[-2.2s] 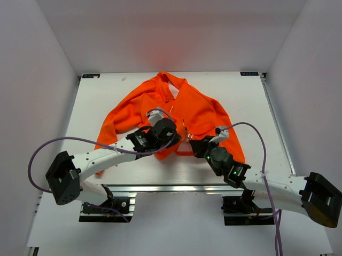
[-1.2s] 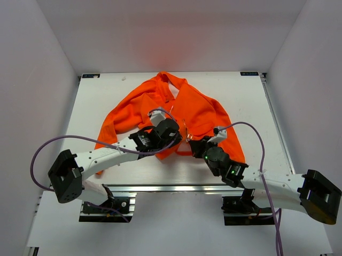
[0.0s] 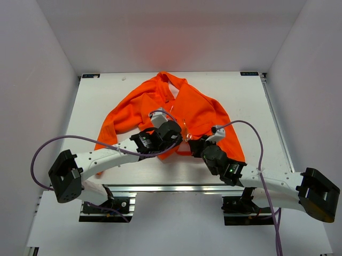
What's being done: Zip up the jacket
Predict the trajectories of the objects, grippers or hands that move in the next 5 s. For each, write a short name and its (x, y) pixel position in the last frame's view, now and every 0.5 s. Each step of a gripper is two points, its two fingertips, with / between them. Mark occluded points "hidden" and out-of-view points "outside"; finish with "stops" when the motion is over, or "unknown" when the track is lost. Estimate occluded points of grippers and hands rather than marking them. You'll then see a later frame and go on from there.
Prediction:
robot's left gripper: (181, 137)/(181, 137) (181, 137)/(181, 137) (181, 139)/(181, 139) (181, 139)/(181, 139) (183, 145)/(183, 145) (183, 153)/(183, 153) (184, 157)/(184, 157) (181, 157)/(181, 157) (180, 155)/(180, 155) (176, 162)/(176, 162) (177, 163)/(177, 163)
robot's right gripper: (190, 140)/(190, 140) (190, 141)/(190, 141) (189, 140)/(189, 140) (189, 140)/(189, 140) (188, 144)/(188, 144) (190, 146)/(190, 146) (191, 147)/(191, 147) (190, 160)/(195, 158) (185, 164)/(197, 159) (182, 159)/(190, 161) (178, 162)/(184, 167)

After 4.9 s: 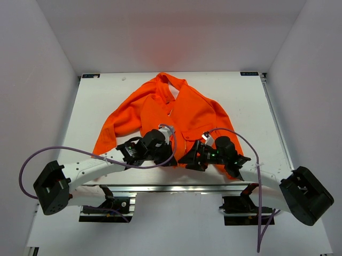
robot's left gripper: (177, 163)/(177, 163) (177, 163)/(177, 163) (176, 162)/(176, 162) (176, 162)/(176, 162) (176, 162)/(176, 162) (176, 162)/(176, 162) (175, 163)/(175, 163) (175, 161)/(175, 161) (178, 145)/(178, 145) (174, 142)/(174, 142) (175, 143)/(175, 143)
robot's right gripper: (178, 161)/(185, 166) (178, 159)/(182, 165) (178, 157)/(182, 163) (181, 158)/(182, 162) (179, 158)/(180, 160) (181, 159)/(181, 161) (178, 162)/(178, 163) (184, 137)/(186, 139) (199, 130)/(208, 131) (184, 144)/(190, 145) (182, 146)/(184, 149)

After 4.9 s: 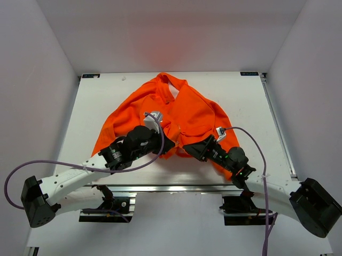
robot's right gripper: (183, 146)/(185, 149) (179, 146)/(179, 151) (176, 147)/(177, 154) (175, 143)/(175, 149) (174, 140)/(175, 145) (175, 138)/(175, 143) (176, 143)/(176, 147) stops

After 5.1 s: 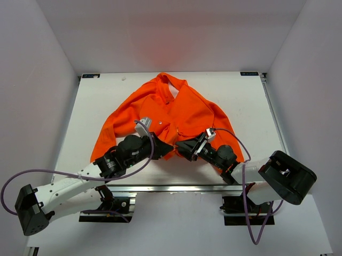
robot's left gripper: (173, 147)/(173, 147) (170, 149)/(170, 149) (169, 150)/(169, 150) (170, 150)/(170, 150) (171, 149)/(171, 149) (171, 148)/(171, 148) (172, 149)/(172, 149) (172, 149)/(172, 149) (173, 148)/(173, 148) (173, 150)/(173, 150) (169, 153)/(169, 153)

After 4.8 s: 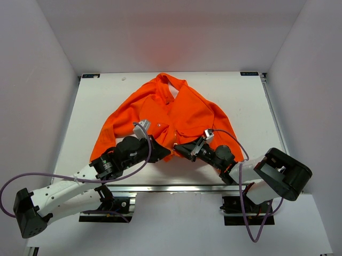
robot's left gripper: (170, 151)/(170, 151) (168, 157)/(168, 157) (170, 154)/(170, 154) (163, 149)/(176, 152) (163, 142)/(179, 152) (157, 141)/(172, 151) (163, 139)/(176, 149) (170, 141)/(175, 145) (170, 143)/(170, 143) (165, 145)/(165, 145) (162, 161)/(162, 161)
robot's right gripper: (174, 146)/(174, 146) (173, 150)/(173, 150) (174, 142)/(174, 142) (172, 138)/(172, 138) (169, 133)/(169, 133) (171, 133)/(171, 133) (171, 133)/(171, 133) (170, 132)/(170, 132) (171, 133)/(171, 133) (175, 123)/(175, 123) (181, 93)/(181, 93)

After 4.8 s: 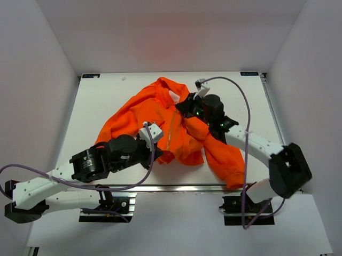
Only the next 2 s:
robot's left gripper: (163, 152)/(163, 152) (158, 170)/(158, 170) (158, 172)/(160, 172) (137, 162)/(154, 160) (126, 121)/(143, 113)
robot's right gripper: (177, 105)/(177, 105) (186, 72)/(186, 72) (180, 61)/(188, 61) (207, 62)/(222, 65) (229, 108)/(243, 115)

